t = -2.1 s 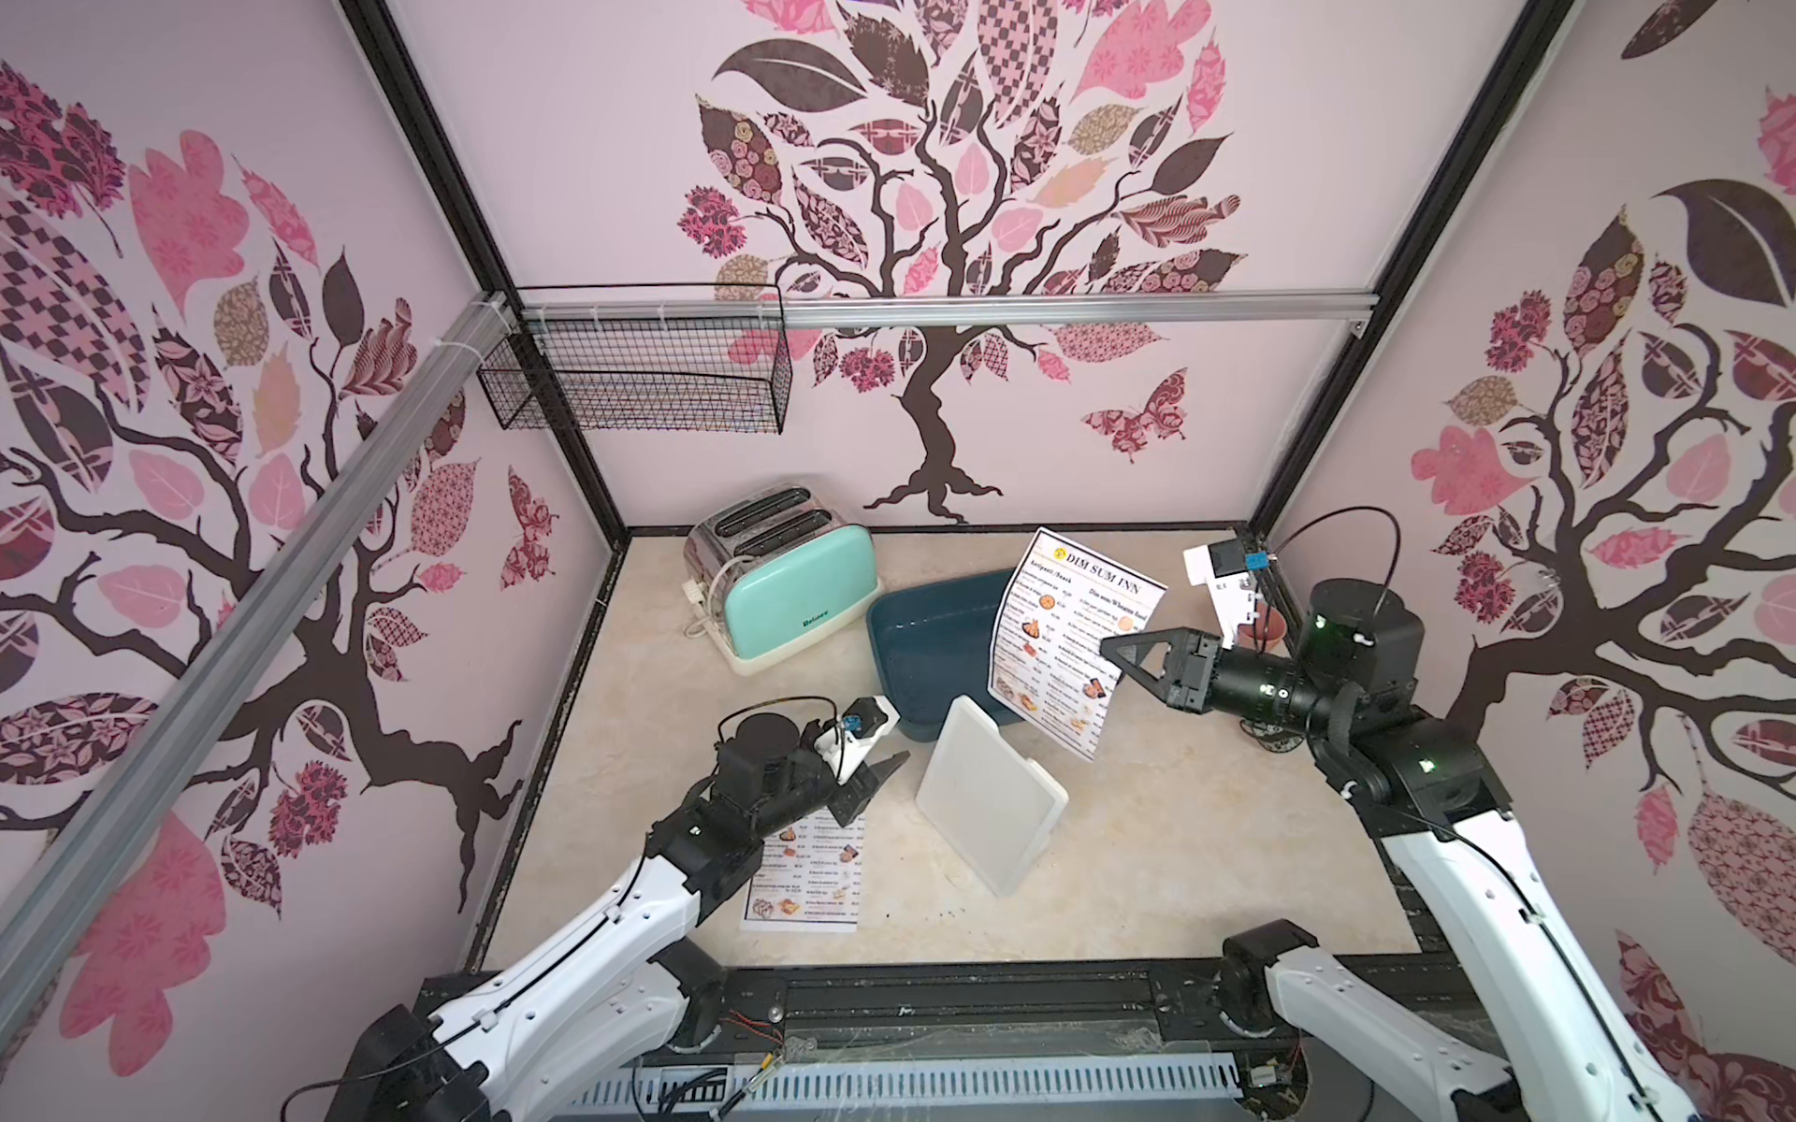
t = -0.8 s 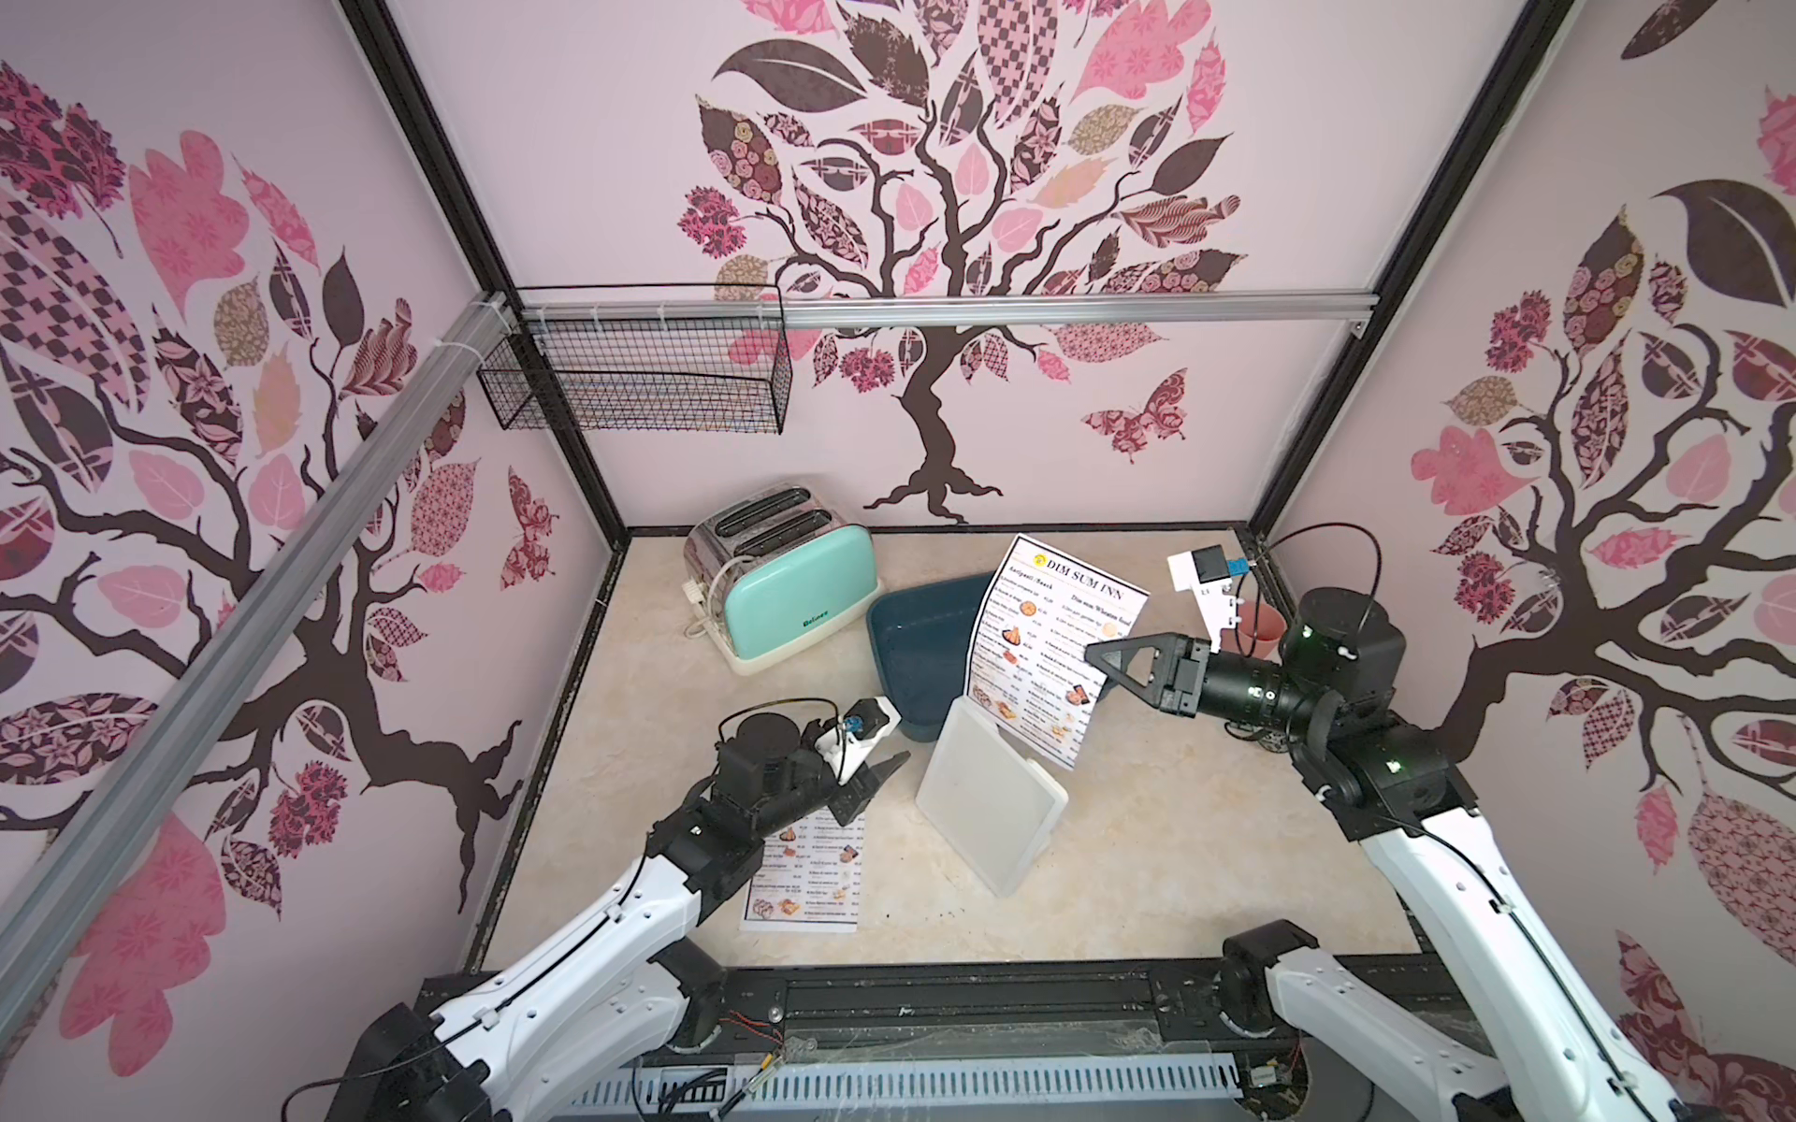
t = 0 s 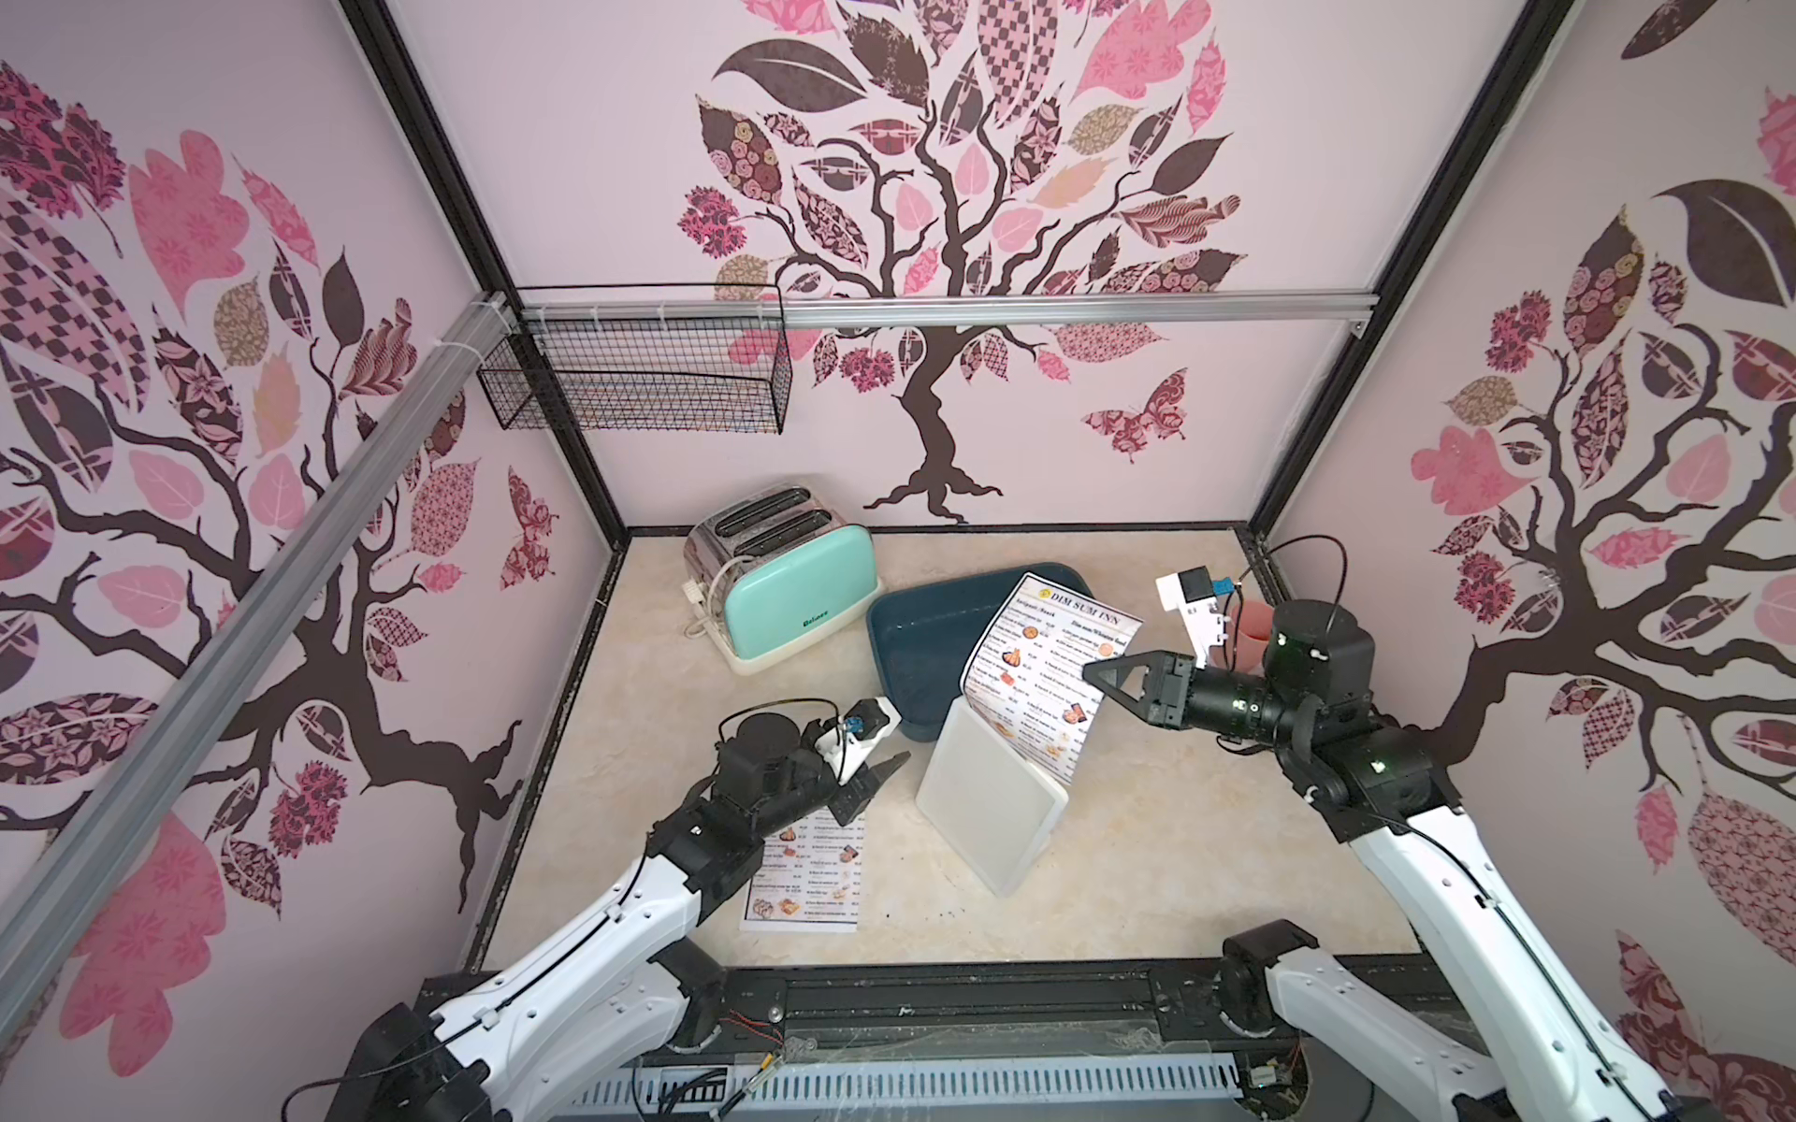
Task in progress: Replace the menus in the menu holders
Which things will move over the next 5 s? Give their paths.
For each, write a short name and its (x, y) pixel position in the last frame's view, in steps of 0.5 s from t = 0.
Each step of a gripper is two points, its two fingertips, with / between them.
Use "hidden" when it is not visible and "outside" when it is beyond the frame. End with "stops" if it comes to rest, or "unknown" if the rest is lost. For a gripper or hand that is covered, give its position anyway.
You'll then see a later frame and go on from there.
robot's right gripper: (1085, 671)/(1085, 671) (1093, 668)/(1093, 668) (1092, 665)/(1092, 665) (1081, 650)/(1081, 650) (1075, 654)/(1075, 654) (1085, 663)/(1085, 663) (1076, 665)/(1078, 665) (1074, 667)/(1074, 666) (1073, 692)/(1074, 691) (1078, 684)/(1078, 684) (1073, 718)/(1076, 716)

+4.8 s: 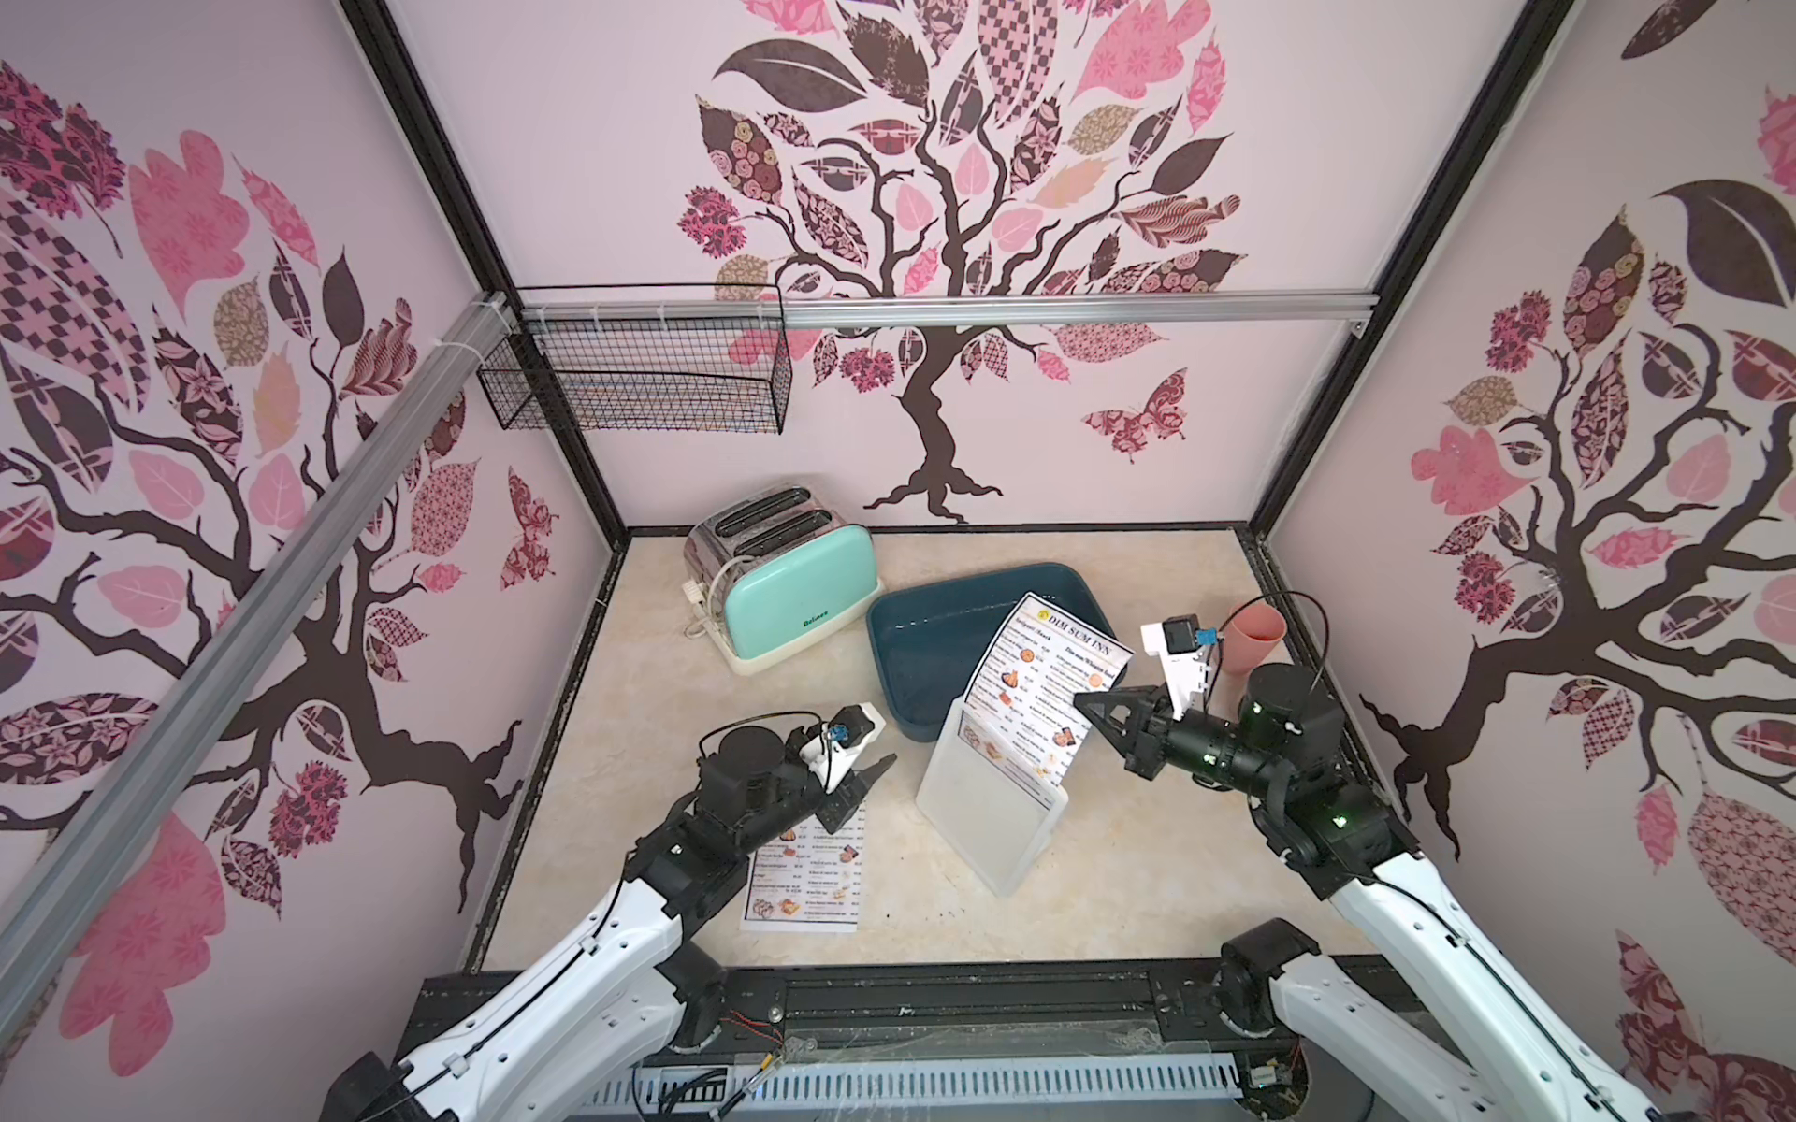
dim sum menu sheet: (1038, 696) (1032, 717) (1027, 713) (1024, 731) (1018, 740) (1011, 748) (1012, 751) (1005, 767) (1002, 774) stops
robot's right gripper: (1076, 698)/(1076, 697) (1063, 720)/(1078, 709) (1060, 684)/(1068, 683) (1059, 740)/(1066, 737) (1055, 691)/(1066, 689) (1046, 736)/(1050, 733) (1041, 704)/(1053, 698) (1031, 719)/(1032, 718) (1019, 726)/(1034, 719) (1025, 714)/(1030, 711) (1022, 732)/(1022, 732)

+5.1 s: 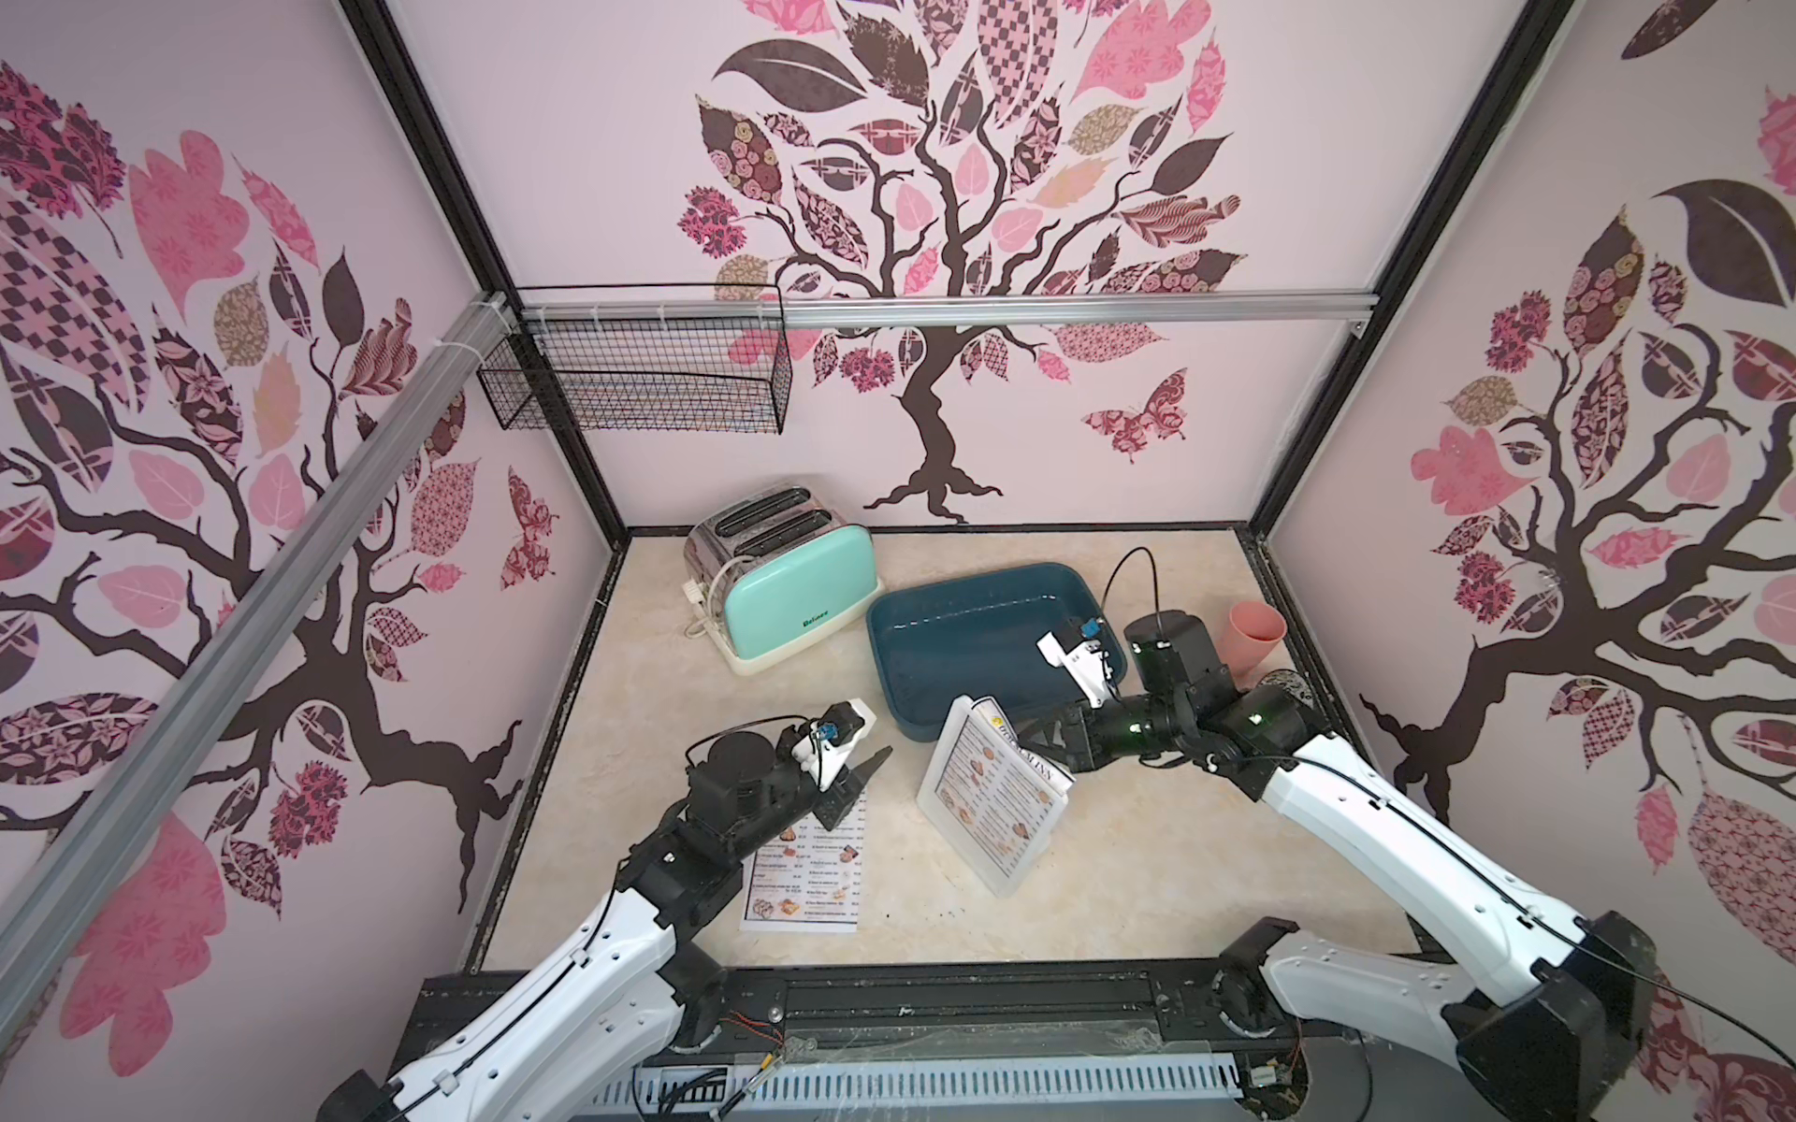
dim sum menu sheet: (996, 785) (993, 785) (991, 792) (991, 794) (990, 794) (984, 803) (973, 814) (959, 807) stops
robot's left gripper: (866, 722)/(890, 750) (866, 723)/(889, 751) (865, 722)/(889, 750) (863, 721)/(887, 749) (866, 719)/(891, 748) (866, 719)/(890, 747) (815, 708)/(845, 727) (738, 712)/(781, 716) (639, 726)/(710, 705) (651, 694)/(716, 677) (683, 678)/(747, 669)
robot's right gripper: (1020, 739)/(1020, 739) (1013, 732)/(1021, 729) (1011, 729)/(1011, 729) (1002, 735)/(1011, 732) (1031, 782)/(1055, 759) (1023, 786)/(1028, 780) (1021, 790)/(1021, 783) (1009, 764)/(1022, 692) (1148, 709)/(1215, 711) (1134, 679)/(1197, 680) (1138, 671)/(1202, 672)

